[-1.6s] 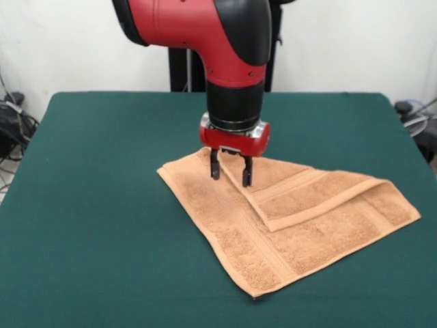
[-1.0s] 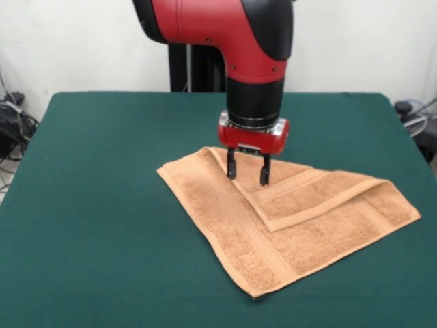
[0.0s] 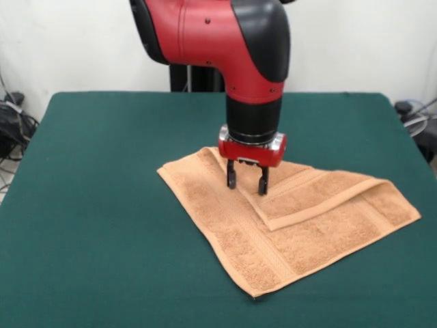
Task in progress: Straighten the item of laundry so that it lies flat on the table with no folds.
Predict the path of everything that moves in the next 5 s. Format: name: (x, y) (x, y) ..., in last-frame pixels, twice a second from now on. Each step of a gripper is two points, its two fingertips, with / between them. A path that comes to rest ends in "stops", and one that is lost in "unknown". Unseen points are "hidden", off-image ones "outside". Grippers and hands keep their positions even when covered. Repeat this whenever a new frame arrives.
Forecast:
gripper: (261, 194)/(237, 190) (262, 194)/(239, 190) (261, 193)/(238, 189) (259, 191)/(234, 187) (257, 200)/(229, 195) (273, 209)/(243, 204) (293, 210)/(263, 206) (275, 225)/(247, 221) (269, 228)/(242, 224) (287, 231)/(259, 226) (290, 230)/(262, 226)

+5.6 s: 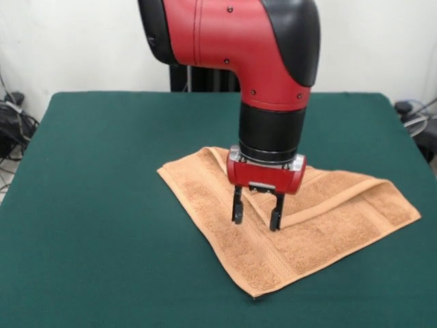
gripper: (272, 230)/(244, 225) (273, 217)/(247, 213) (276, 208)/(250, 204) (280, 210)/(255, 207) (280, 211)/(255, 207) (277, 215)/(253, 212) (267, 216)/(267, 216) (268, 216)/(268, 216) (264, 198)/(264, 198) (250, 186)/(250, 186) (271, 158)/(271, 158)

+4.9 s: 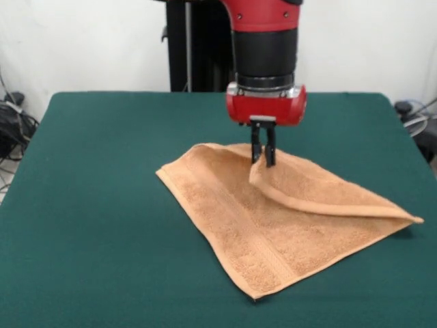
orange towel: (276, 210) (276, 205) (277, 197) (288, 187) (296, 191) stops
gripper: (268, 163)/(268, 163) (278, 142)/(278, 142) (297, 119)/(296, 119) (317, 96)/(317, 96) (333, 91)/(308, 92) (333, 91)/(308, 92) (329, 91)/(304, 91) (319, 95)/(293, 94) (310, 110)/(285, 109) (292, 142)/(268, 139) (287, 157)/(264, 154)

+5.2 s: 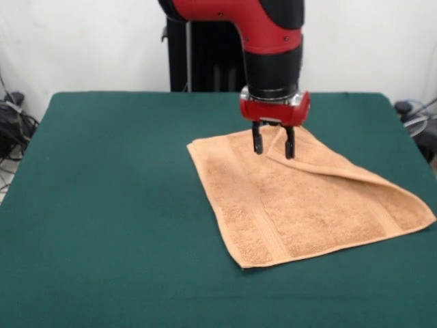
gripper: (288, 158)/(265, 154) (284, 167)/(261, 164) (283, 177)/(260, 174) (283, 177)/(260, 174) (280, 174)/(257, 170) (281, 174)/(258, 170) (277, 173)/(255, 169) (280, 170)/(258, 167) (281, 165)/(258, 162) (287, 164)/(264, 160) (299, 157)/(277, 153)

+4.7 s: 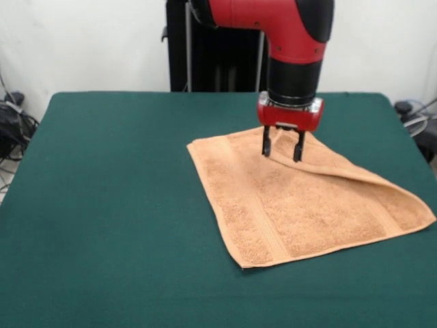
orange towel: (297, 192) (297, 192) (297, 193) (297, 193) (297, 193) (296, 193) (298, 191) (299, 189) (302, 185) (305, 185) (305, 188)
gripper: (294, 161)/(271, 158) (299, 154)/(276, 151) (288, 159)/(266, 156) (287, 161)/(266, 158) (282, 160)/(281, 160) (281, 158)/(280, 158) (297, 138)/(297, 138) (308, 129)/(307, 129) (342, 121)/(342, 121) (355, 116)/(331, 113) (369, 115)/(345, 111)

